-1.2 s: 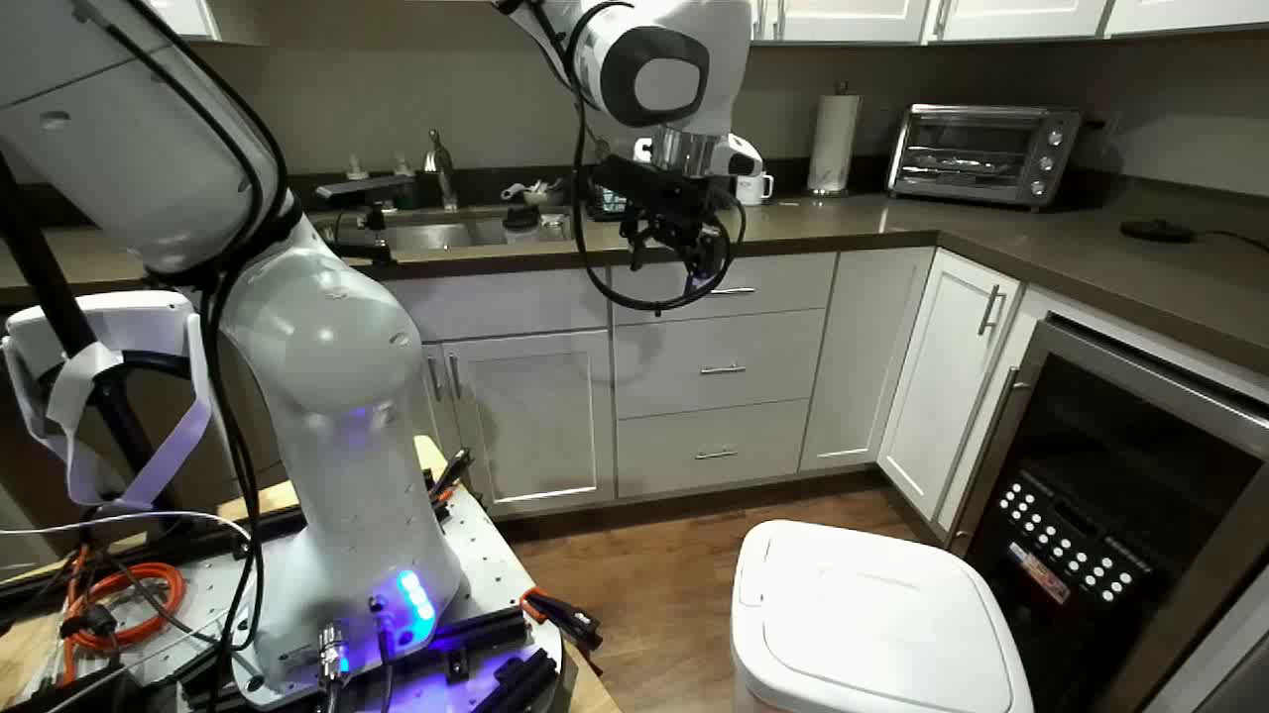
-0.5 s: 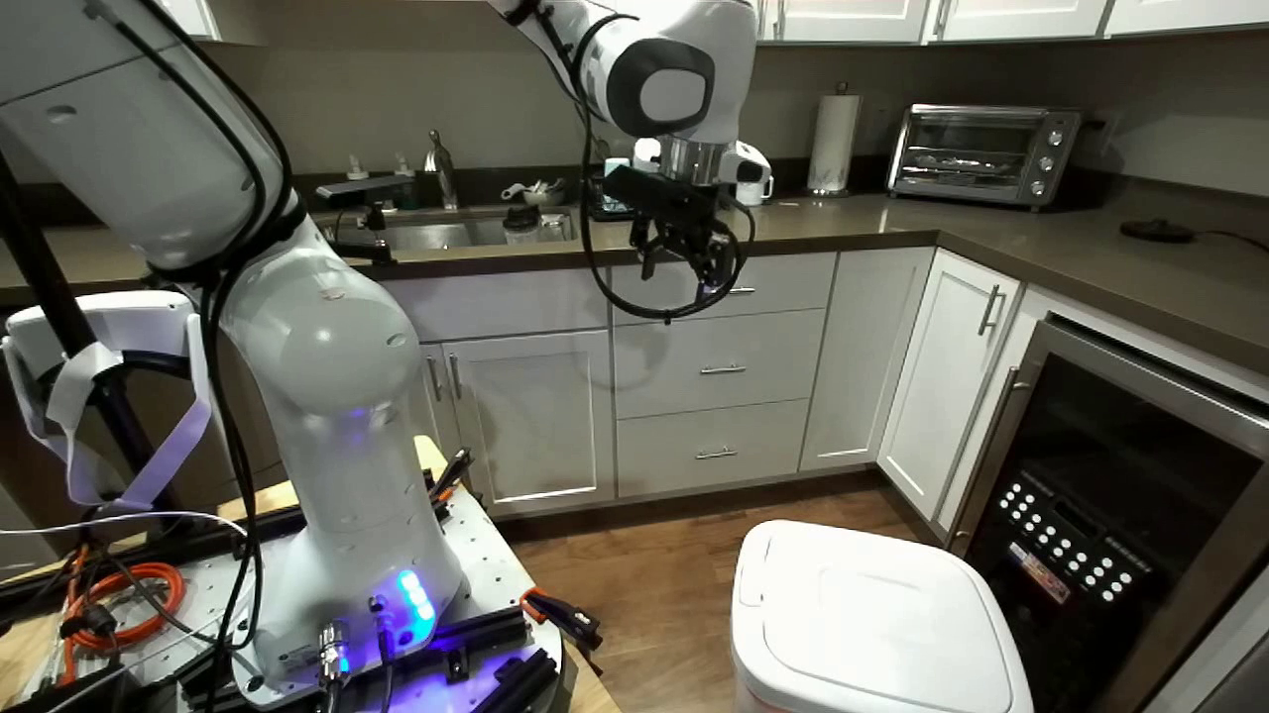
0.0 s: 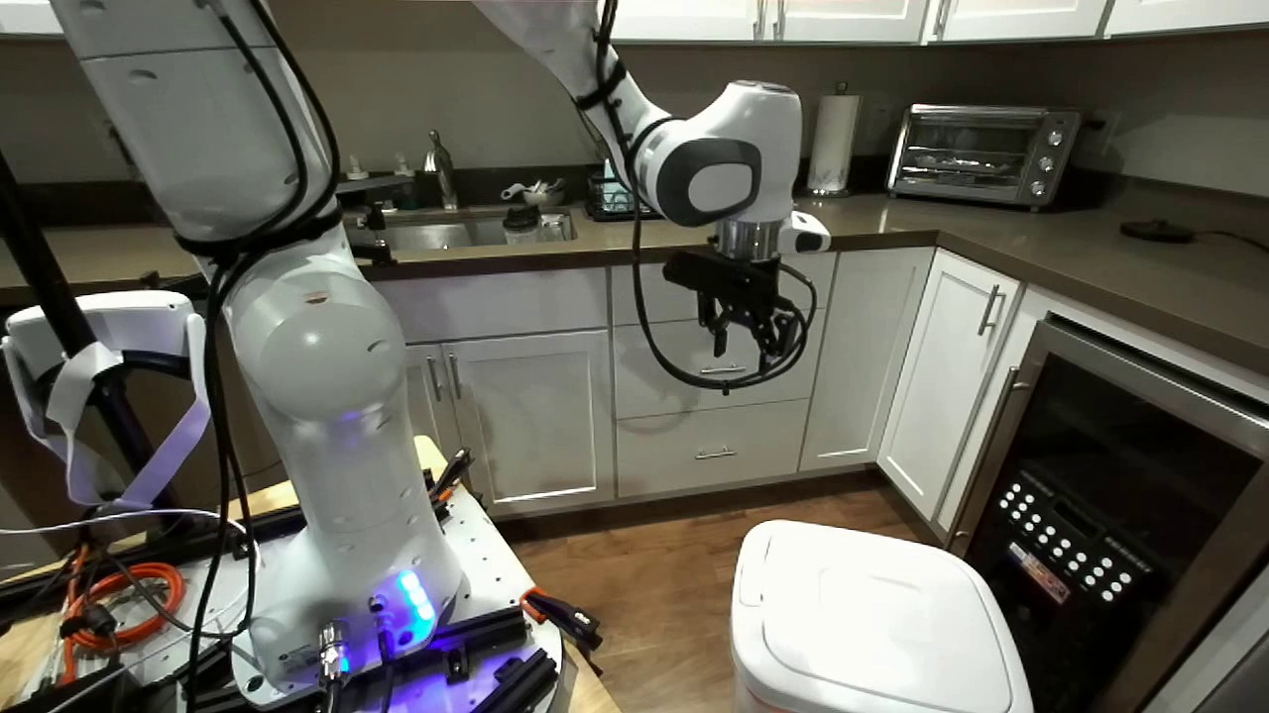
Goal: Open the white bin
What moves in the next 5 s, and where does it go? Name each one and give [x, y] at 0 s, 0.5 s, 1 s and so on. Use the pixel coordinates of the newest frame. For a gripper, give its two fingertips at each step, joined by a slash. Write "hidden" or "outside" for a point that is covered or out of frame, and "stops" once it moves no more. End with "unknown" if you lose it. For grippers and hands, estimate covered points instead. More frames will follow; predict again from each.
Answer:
gripper: [762, 372]/[720, 354] [774, 428]/[758, 421] [761, 472]/[761, 472] [729, 519]/[728, 518] [678, 551]/[677, 550] [709, 555]/[708, 554] [783, 575]/[782, 575] [786, 579]/[786, 578] [791, 564]/[791, 564] [768, 547]/[767, 547] [742, 562]/[741, 562]

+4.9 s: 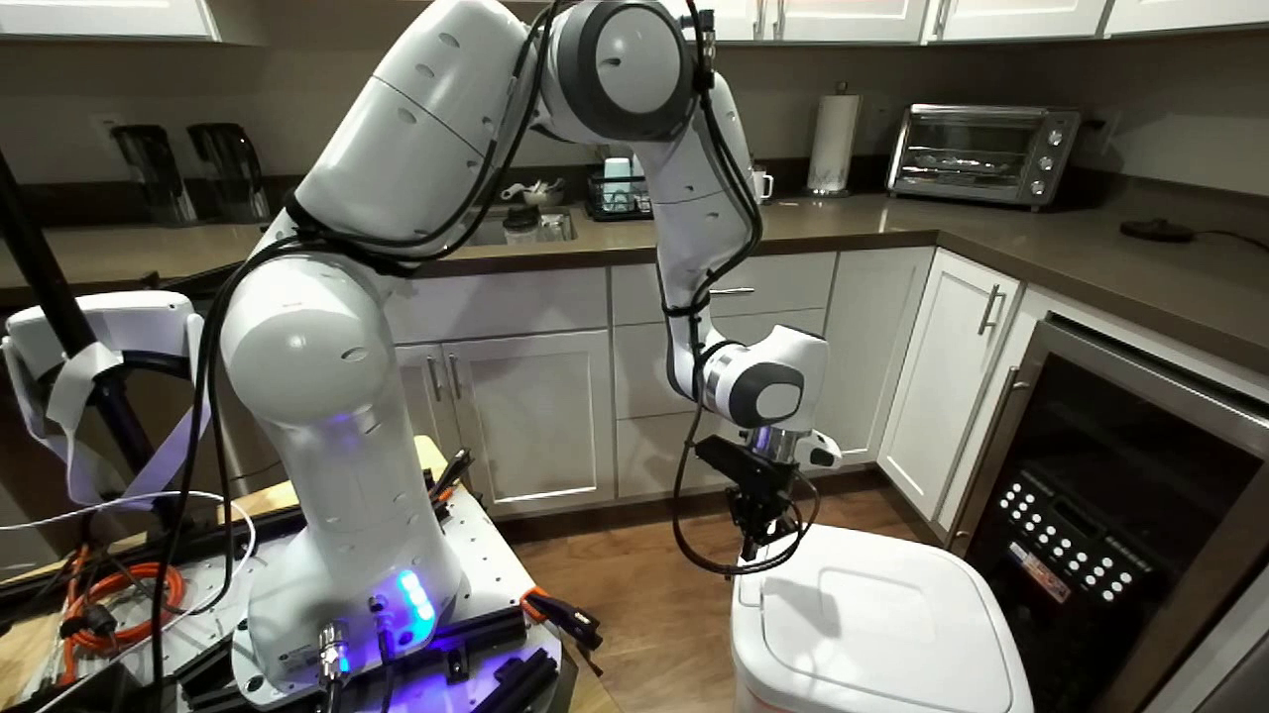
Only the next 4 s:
white bin: [876, 626] [876, 626] [876, 626] [882, 624] [877, 622] [876, 622] [876, 621] [881, 615] [902, 604]
gripper: [748, 559]/[748, 558] [732, 570]/[732, 570] [730, 592]/[729, 591] [738, 584]/[738, 584] [749, 566]/[749, 566] [751, 566]/[750, 565] [740, 585]/[740, 585] [749, 574]/[748, 574] [749, 501]/[749, 500]

